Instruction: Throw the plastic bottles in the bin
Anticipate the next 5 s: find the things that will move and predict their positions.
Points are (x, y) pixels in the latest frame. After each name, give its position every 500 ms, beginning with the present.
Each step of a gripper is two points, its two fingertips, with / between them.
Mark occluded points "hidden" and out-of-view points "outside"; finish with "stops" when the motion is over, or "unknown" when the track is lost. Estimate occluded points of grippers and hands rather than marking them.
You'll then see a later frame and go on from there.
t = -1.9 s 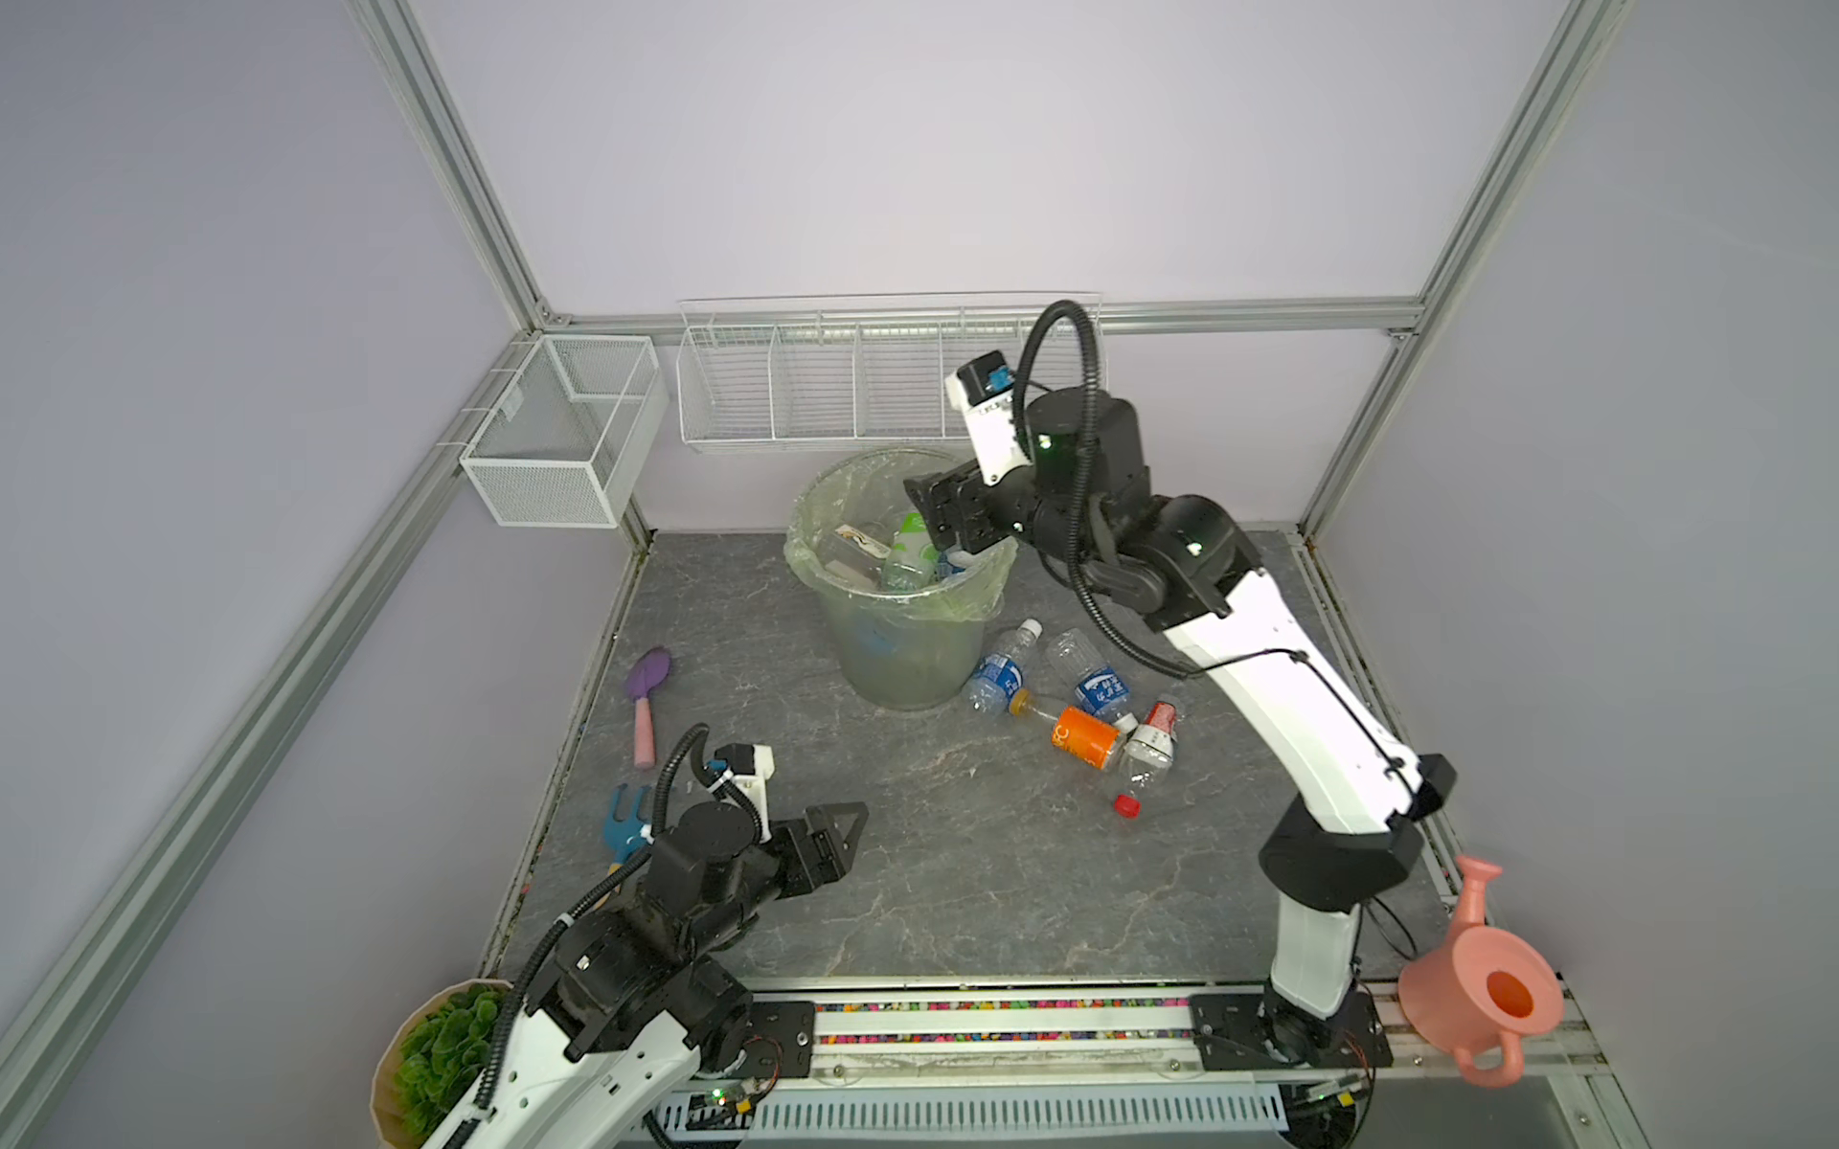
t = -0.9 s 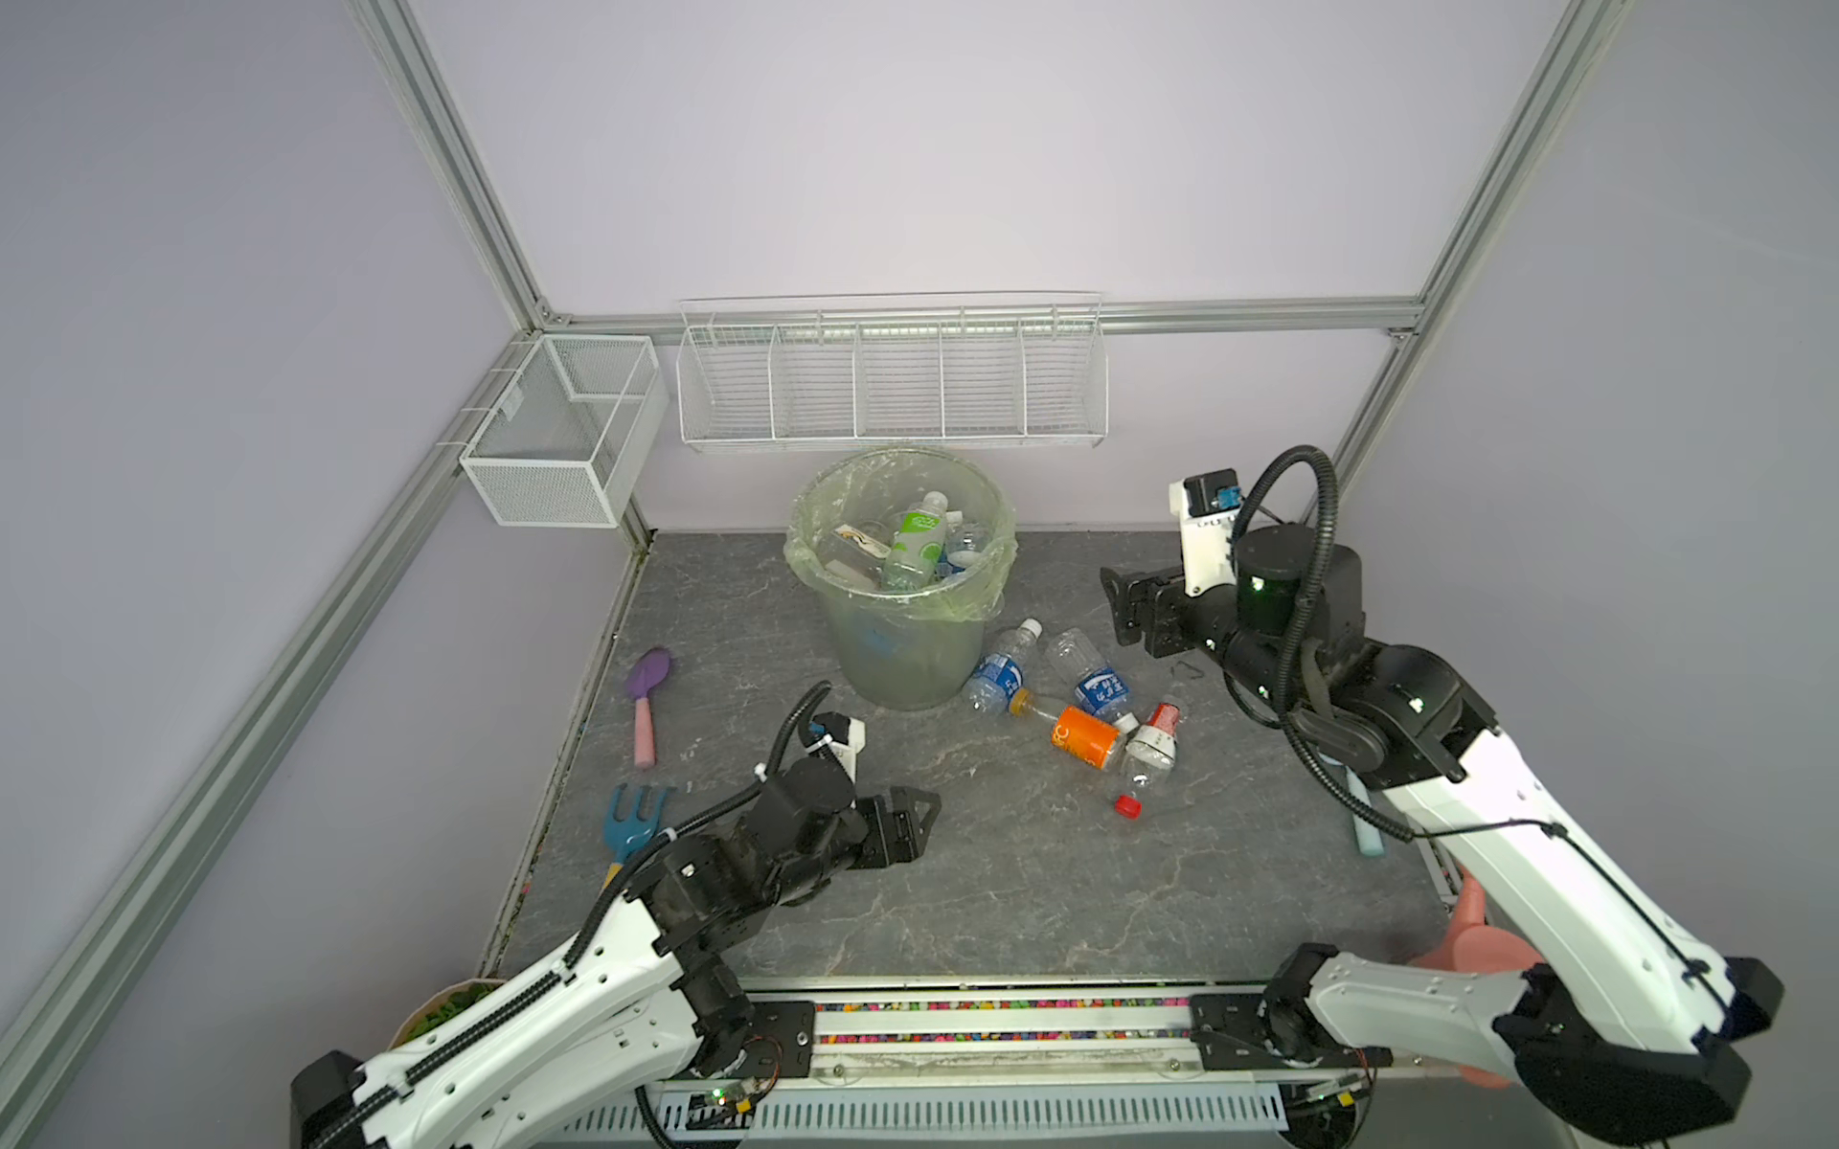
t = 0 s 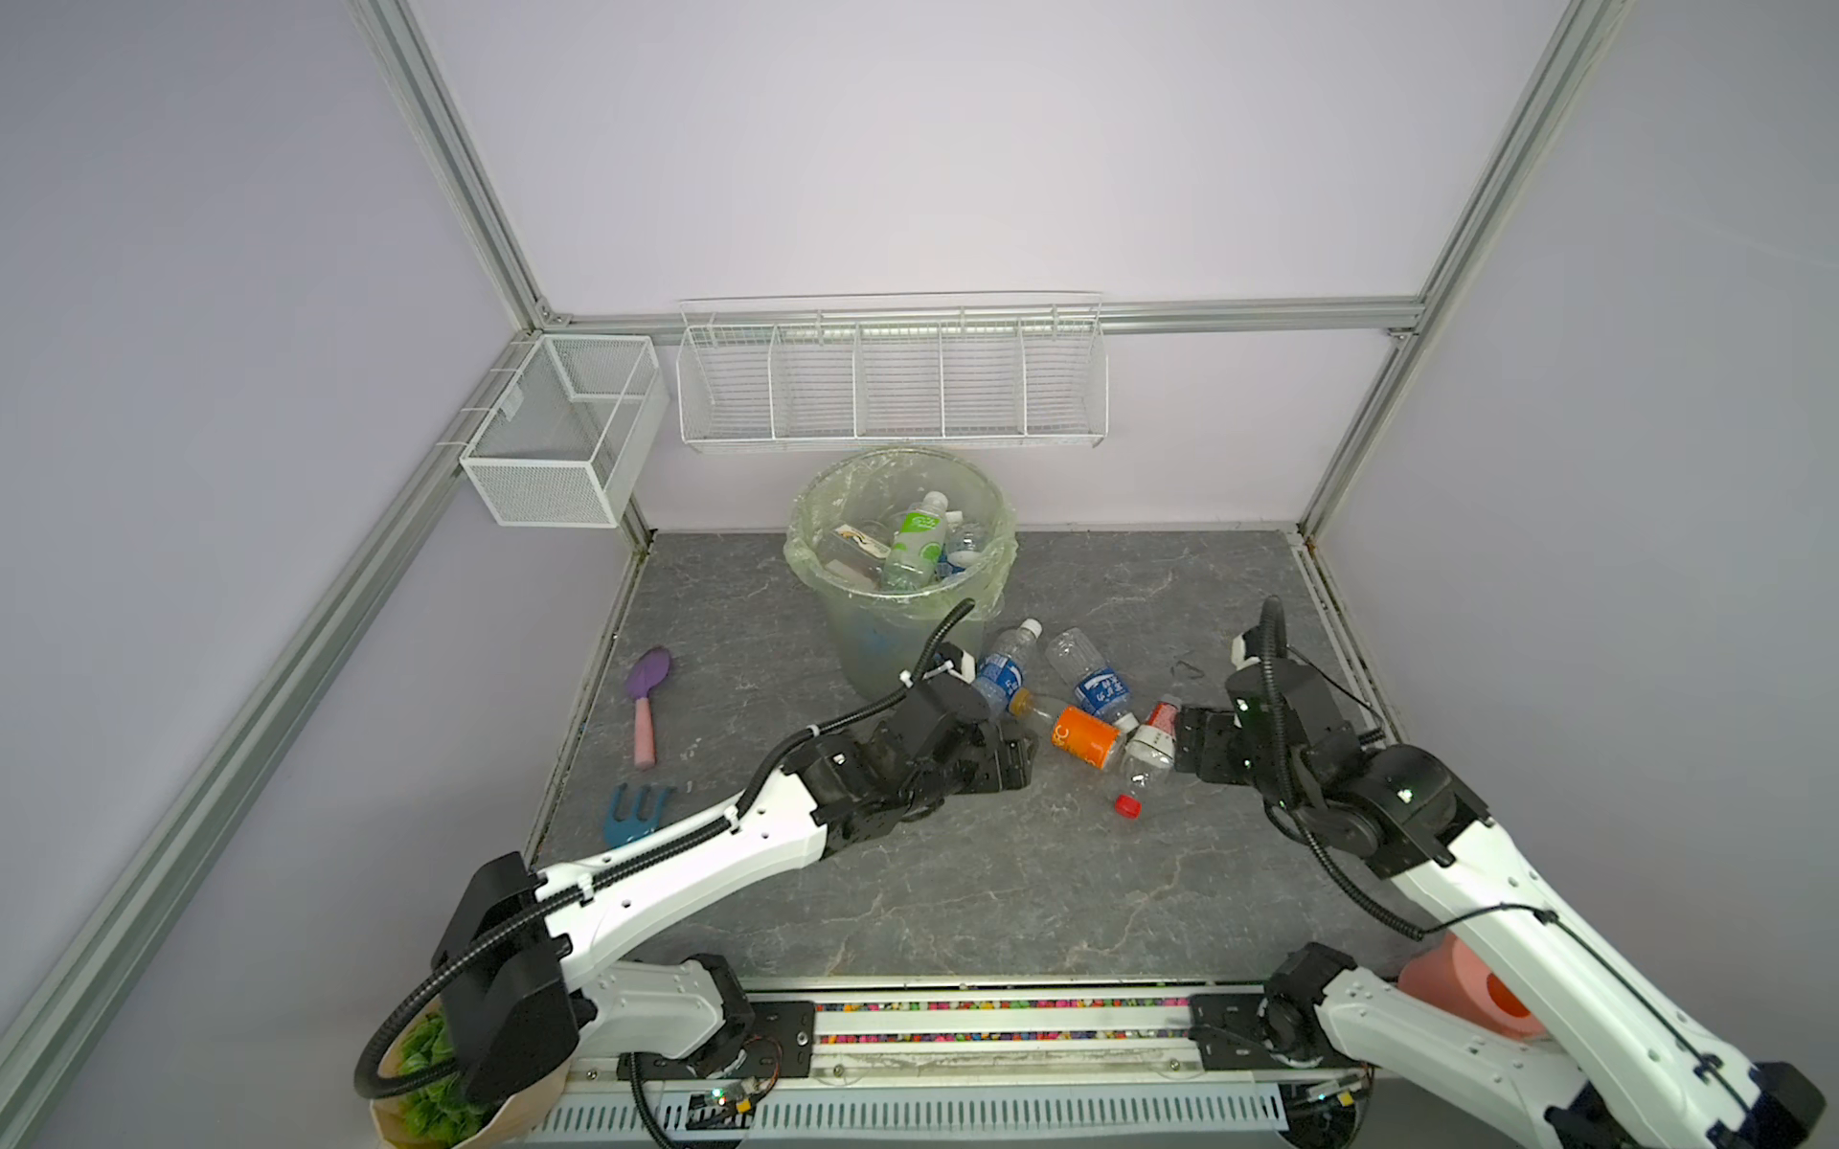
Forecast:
orange-label plastic bottle: (1075, 732) (1075, 732) (1075, 732) (1075, 733) (1075, 738) (1069, 744) (1054, 753) (1051, 767) (1060, 761) (1068, 732) (1040, 670)
robot's left gripper: (968, 748)/(1034, 744) (1034, 733)/(1102, 724) (1053, 737)/(1119, 711) (1043, 745)/(1102, 709) (1045, 748)/(1102, 711) (1044, 761)/(1093, 730) (1040, 765)/(1071, 744) (1026, 781)/(1062, 766) (1040, 755)/(1080, 747) (1044, 717)/(1089, 714) (1016, 663)/(1066, 661)
robot's right gripper: (1178, 720)/(1253, 725) (1214, 749)/(1290, 763) (1246, 760)/(1324, 780) (1255, 765)/(1334, 787) (1255, 766)/(1333, 789) (1255, 770)/(1332, 794) (1256, 770)/(1332, 795) (1257, 770)/(1334, 795) (1262, 772)/(1338, 799) (1258, 777)/(1332, 804) (1249, 784)/(1322, 811)

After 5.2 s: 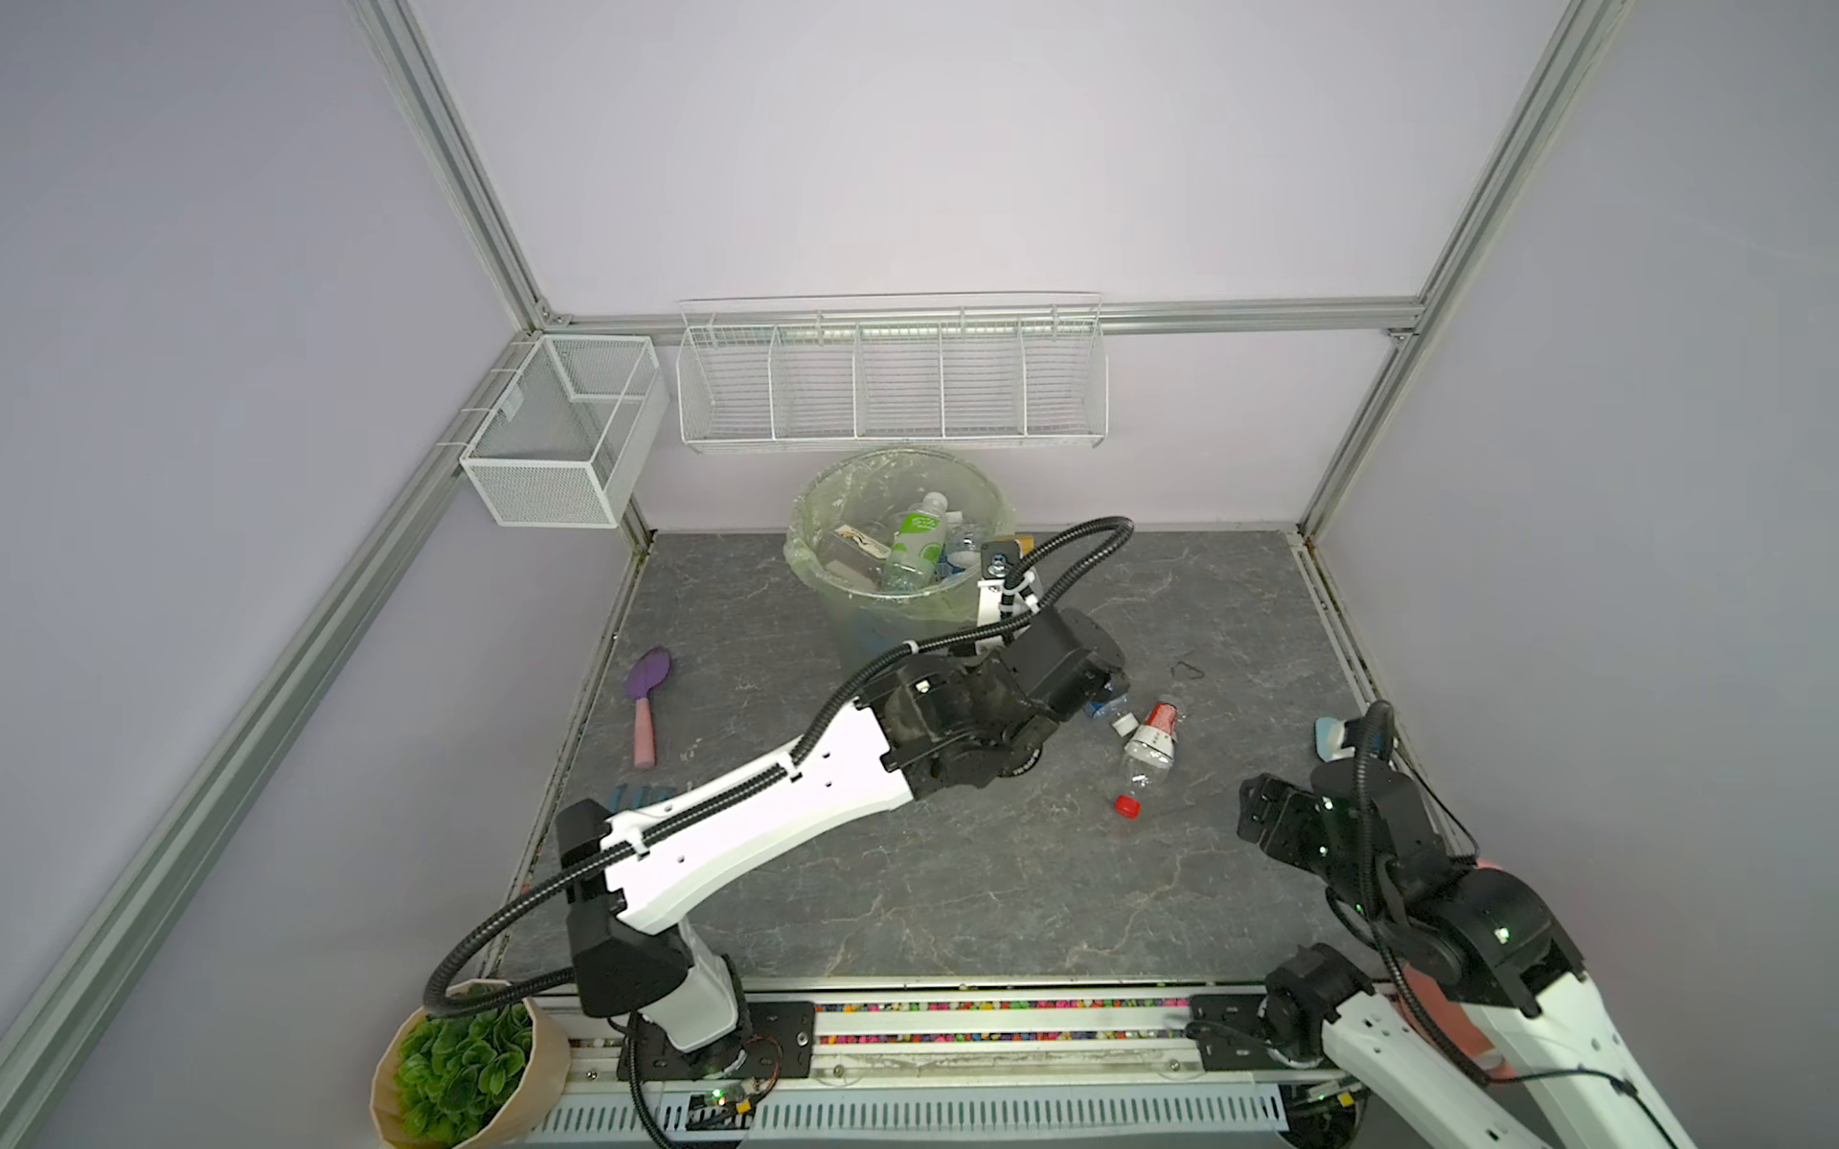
orange-label plastic bottle: (1020, 638) (940, 554) (860, 470) (850, 447) (888, 464) (911, 474) stops
robot's left gripper: (994, 632)/(1047, 630) (891, 552)/(953, 552) (790, 468)/(848, 463) (827, 500)/(899, 502) (753, 471)/(851, 463) (739, 520)/(837, 511) (732, 605)/(823, 598) (723, 686)/(808, 676) (712, 738)/(794, 725) stops
robot's right gripper: (1245, 786)/(1318, 813) (1239, 786)/(1310, 813) (1226, 782)/(1294, 809) (1223, 779)/(1290, 808) (1220, 777)/(1286, 805) (1204, 772)/(1269, 799) (1169, 750)/(1236, 771) (1126, 725)/(1193, 737) (1119, 731)/(1189, 746) (1127, 756)/(1178, 769) (1149, 768)/(1177, 776)

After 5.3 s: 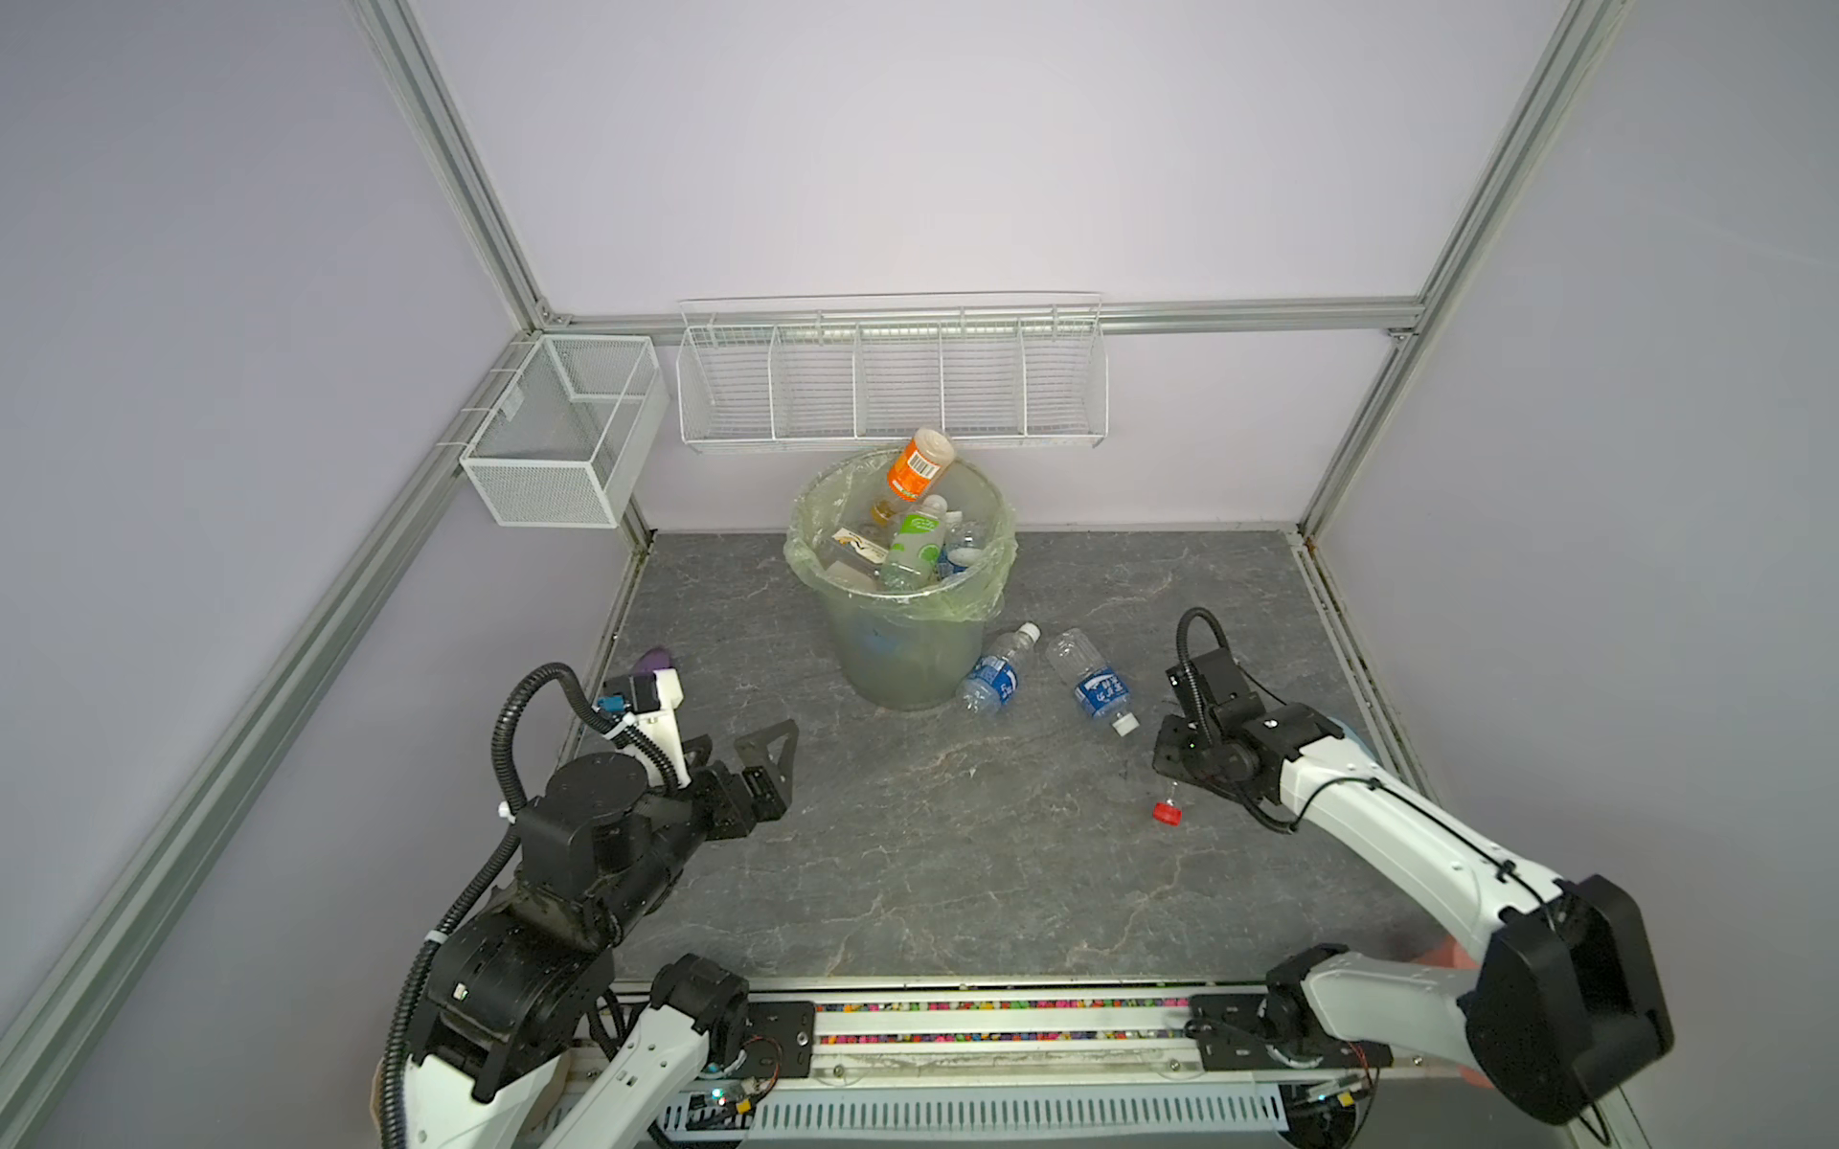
red-capped clear bottle: (1184, 755) (1190, 681) (1155, 586) (1050, 496) (950, 440) (895, 480) (852, 524) stops
robot's left gripper: (712, 741)/(793, 726) (714, 746)/(794, 731) (708, 757)/(787, 742) (706, 778)/(784, 763) (701, 789)/(779, 774) (691, 802)/(768, 787) (693, 802)/(770, 786) (701, 795)/(777, 781) (731, 780)/(804, 765) (763, 775)/(831, 760) (788, 785)/(853, 773)
robot's right gripper: (1165, 753)/(1192, 762) (1171, 685)/(1198, 691) (1133, 589)/(1159, 591) (1023, 502)/(1049, 501) (929, 444)/(954, 443) (850, 517)/(909, 514) (887, 426)/(956, 422) (962, 497)/(1033, 488) (1061, 543)/(1134, 539) (1097, 596)/(1167, 591) (1060, 634)/(1120, 619)

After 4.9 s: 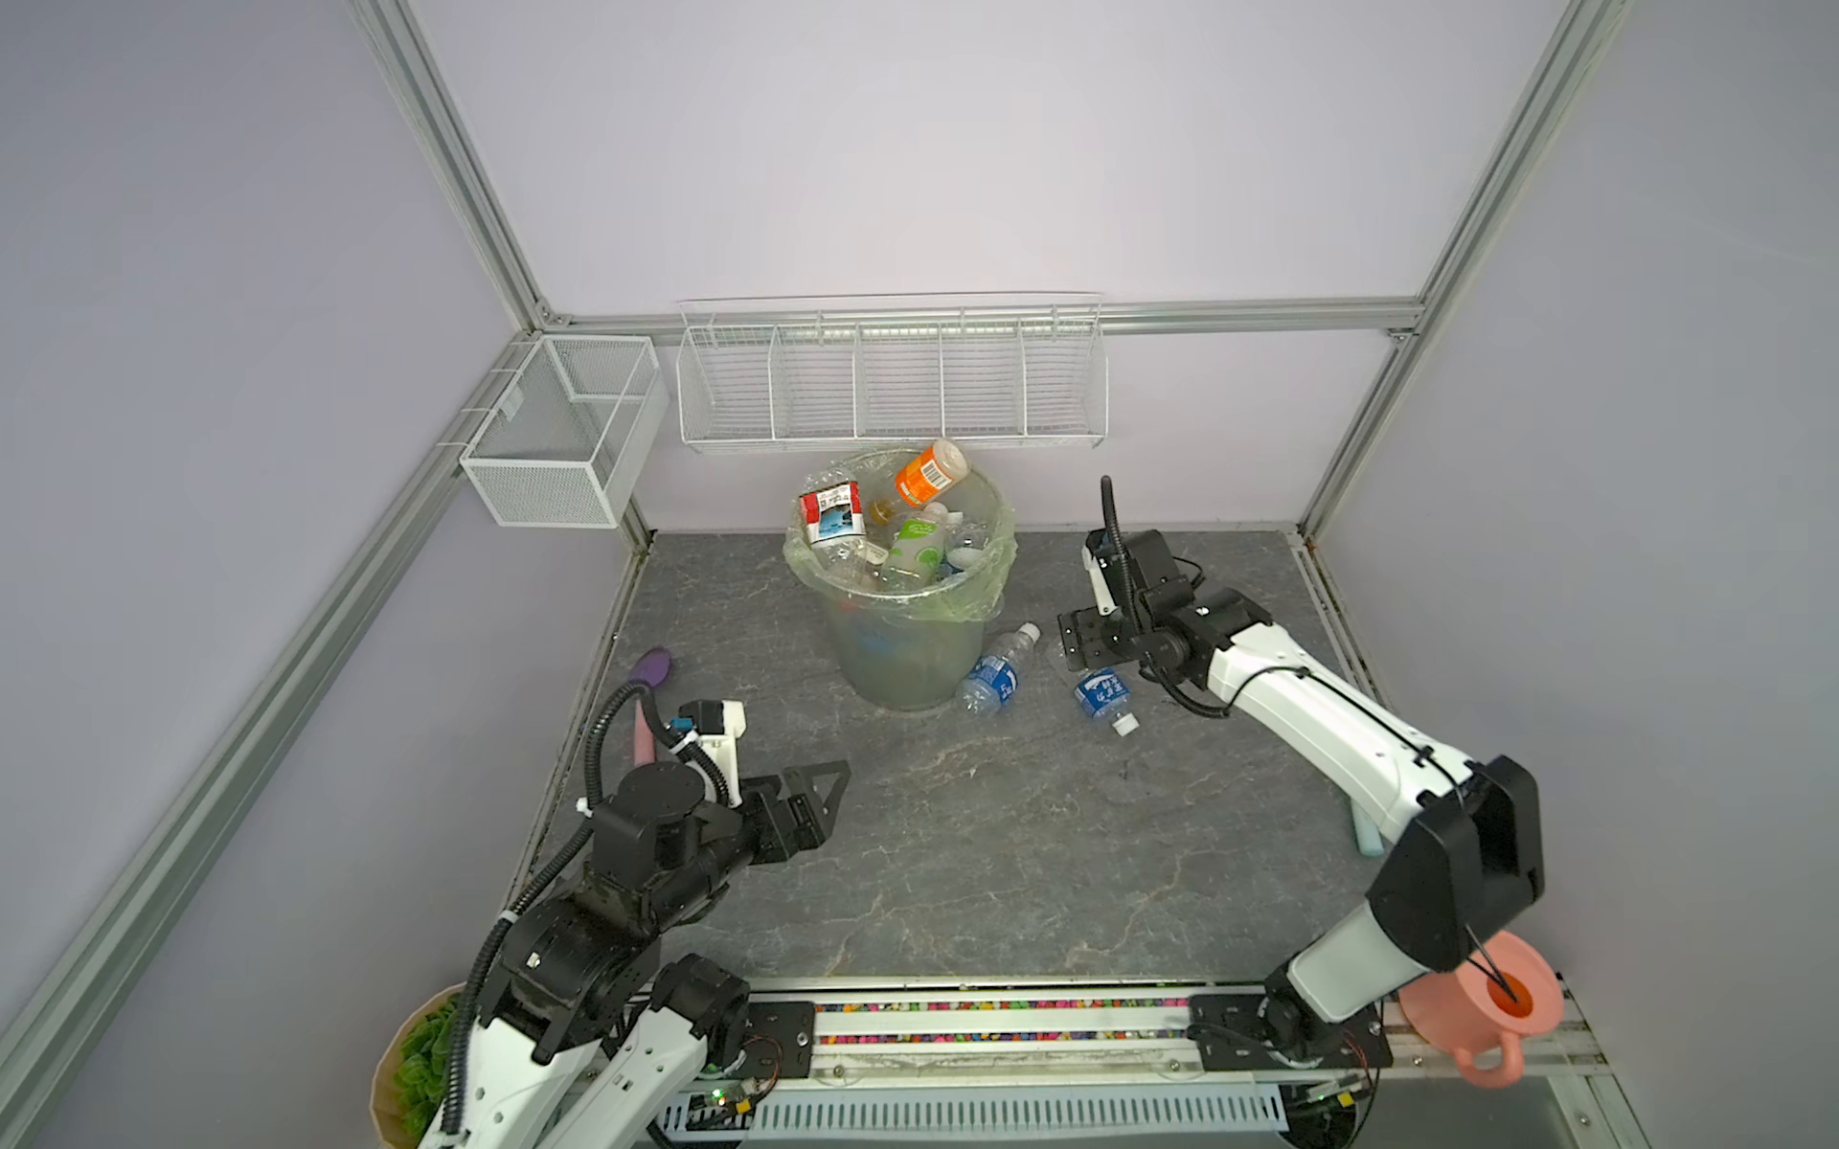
blue-label clear bottle: (1095, 681) (1095, 681) (1095, 683) (1099, 677) (1098, 576) (1026, 469) (956, 467) (891, 491) stops
robot's left gripper: (781, 782)/(846, 768) (820, 808)/(883, 802) (828, 805)/(891, 799) (827, 805)/(891, 799) (827, 804)/(891, 798) (822, 803)/(885, 799) (799, 815)/(860, 811) (784, 818)/(845, 813) (785, 819)/(847, 813) (821, 794)/(890, 794) (894, 764)/(966, 776)
robot's right gripper: (1067, 636)/(1128, 621) (1049, 646)/(1108, 629) (1056, 672)/(1102, 659) (1067, 670)/(1096, 662) (1082, 555)/(1117, 547) (1021, 452)/(1055, 440) (902, 388)/(938, 376) (847, 457)/(907, 439) (892, 417)/(960, 396) (1019, 477)/(1092, 456) (1121, 625)/(1193, 613)

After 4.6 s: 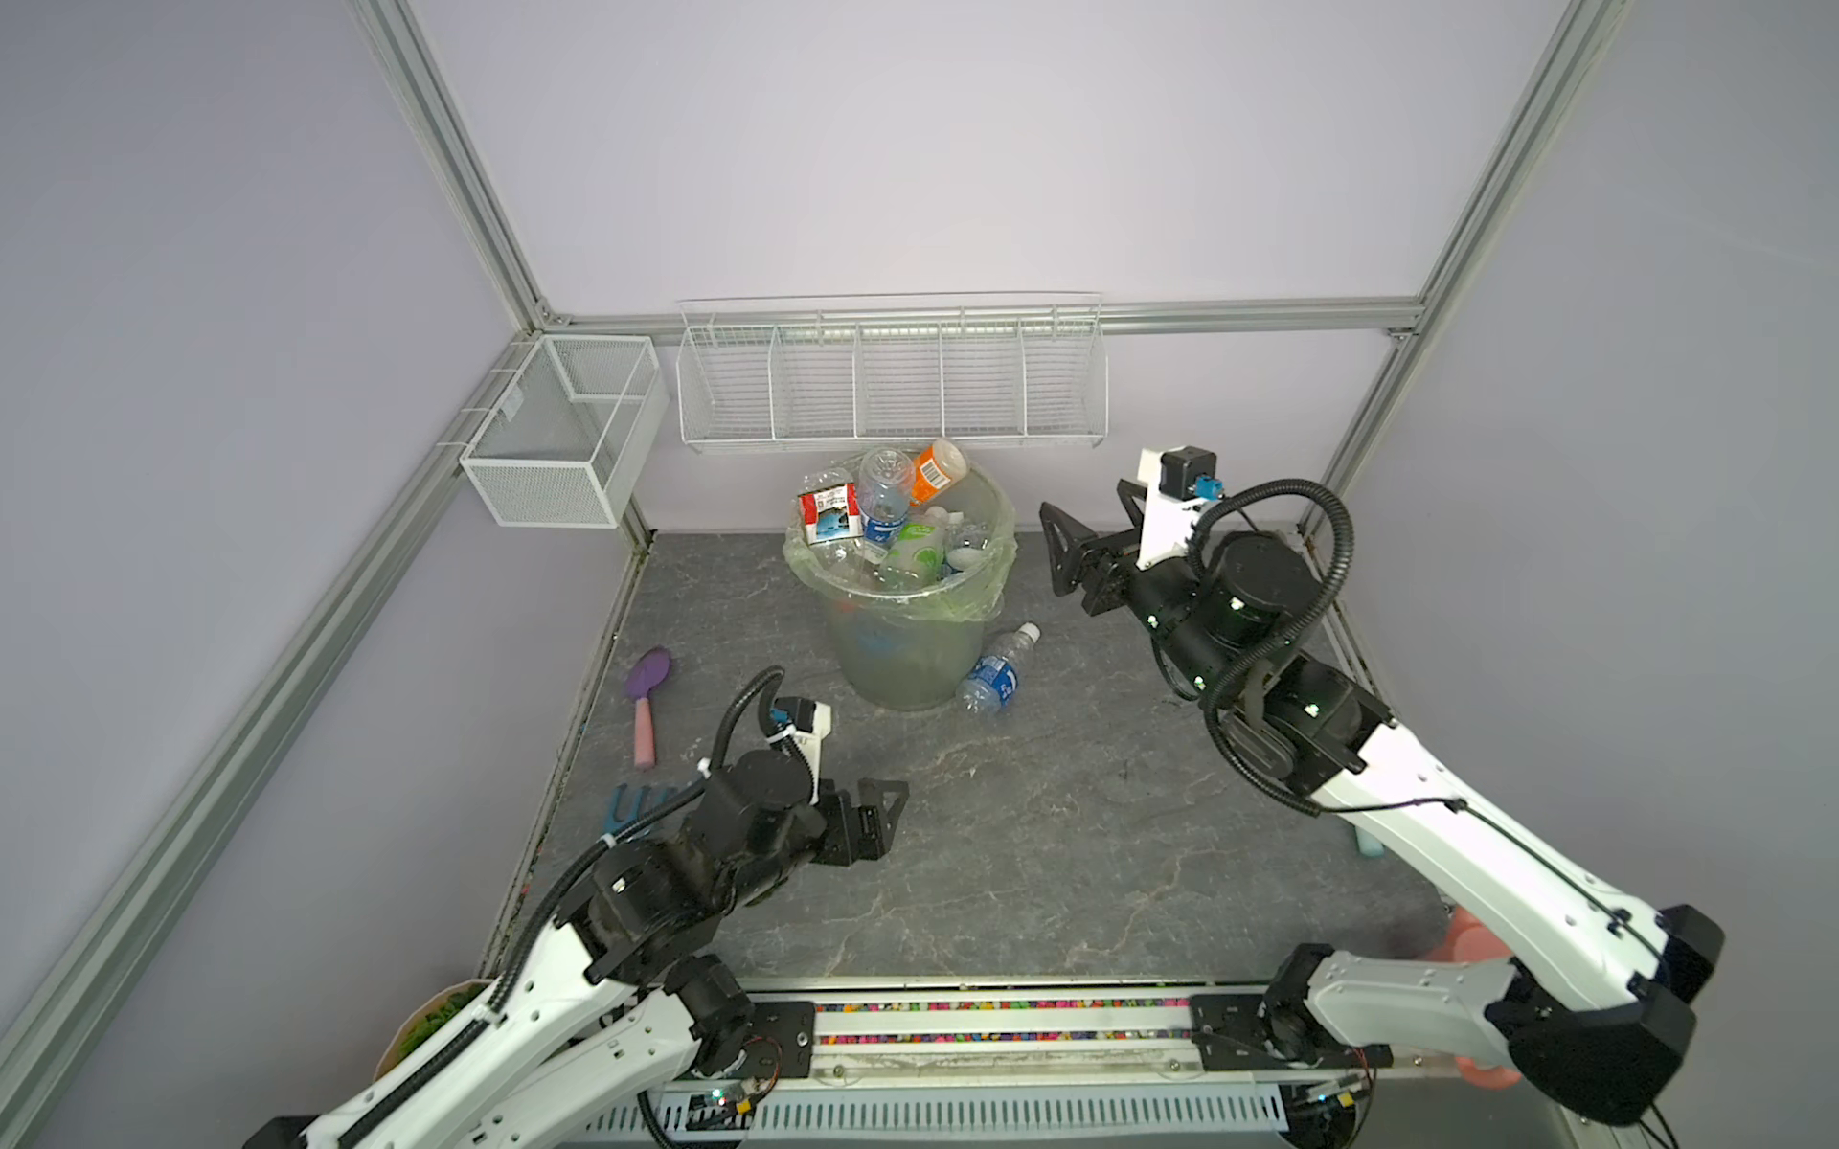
blue-label clear bottle: (1000, 669) (1000, 669) (1000, 669) hidden hidden (1000, 669) (1000, 667) (1011, 655) (1037, 633) (1064, 611) (1049, 561)
robot's left gripper: (834, 788)/(904, 790) (913, 756)/(986, 773) (974, 704)/(1039, 734) (983, 680)/(1040, 715) (984, 677)/(1032, 716) (975, 676)/(1020, 715) (978, 675)/(1020, 712) (993, 685)/(1030, 714) (999, 684)/(1032, 710) (1023, 642)/(1063, 669) (1023, 552)/(1076, 581)
robot's right gripper: (1043, 506)/(1116, 486) (1135, 653)/(1206, 643) (1222, 715)/(1293, 717) (1241, 747)/(1309, 753) (1244, 764)/(1310, 772) (1248, 768)/(1313, 777) (1248, 767)/(1313, 777) (1251, 765)/(1315, 775) (1261, 773)/(1325, 785) (1271, 777)/(1335, 792) (1282, 778)/(1347, 797)

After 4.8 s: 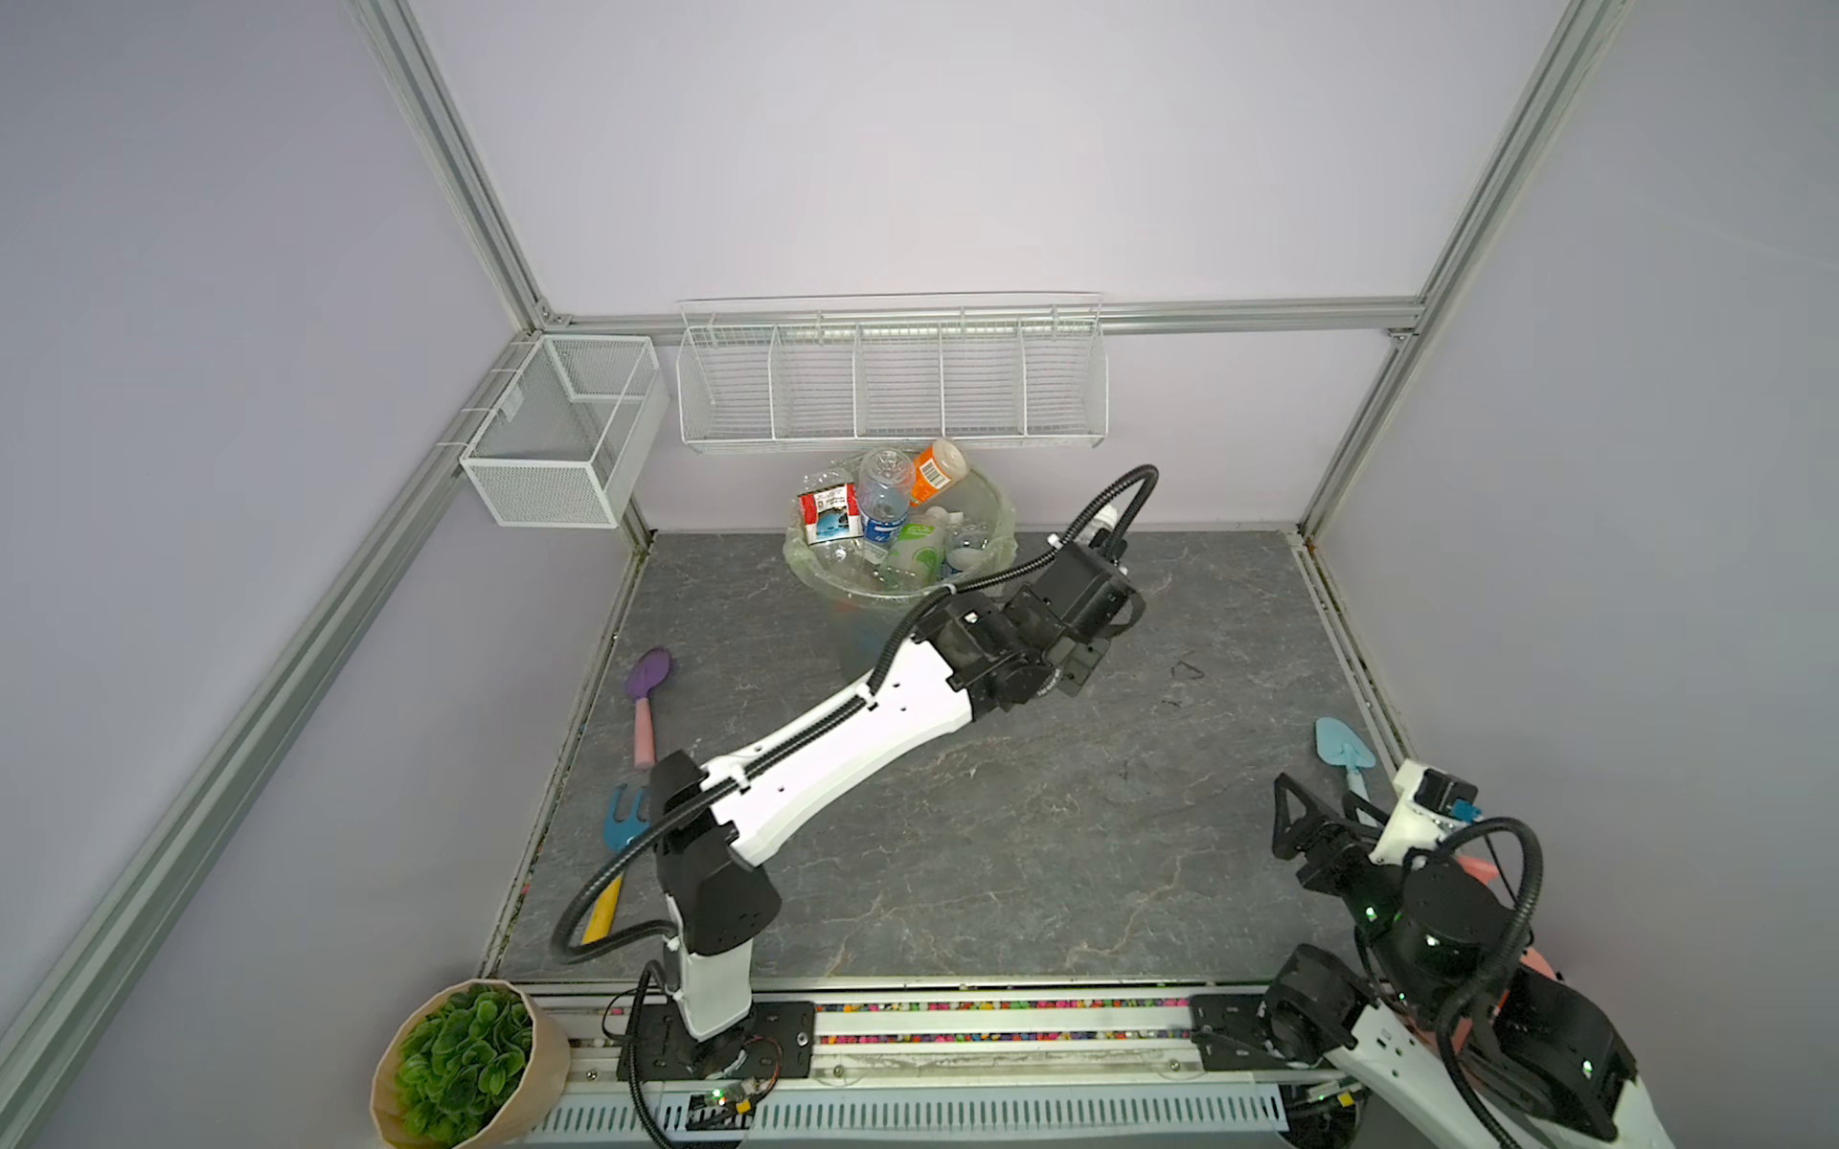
blue-label clear bottle: (1080, 597) (1002, 505) (960, 501) (971, 498) (986, 489) stops
robot's left gripper: (1041, 610)/(1086, 640) (956, 492)/(1014, 513) (900, 538)/(971, 560) (839, 489)/(936, 507) (775, 505)/(880, 519) (717, 555)/(825, 561) (674, 615)/(781, 607) (642, 674)/(747, 653) (631, 714)/(731, 685) (636, 753)/(728, 720) (637, 774)/(724, 736)
robot's right gripper: (1281, 777)/(1345, 795) (1283, 778)/(1347, 797) (1286, 778)/(1350, 797) (1281, 774)/(1345, 793) (1265, 765)/(1329, 783) (1244, 753)/(1312, 764) (1242, 732)/(1318, 734) (1240, 725)/(1322, 720) (1254, 746)/(1339, 748) (1248, 758)/(1331, 765) (1241, 756)/(1321, 765)

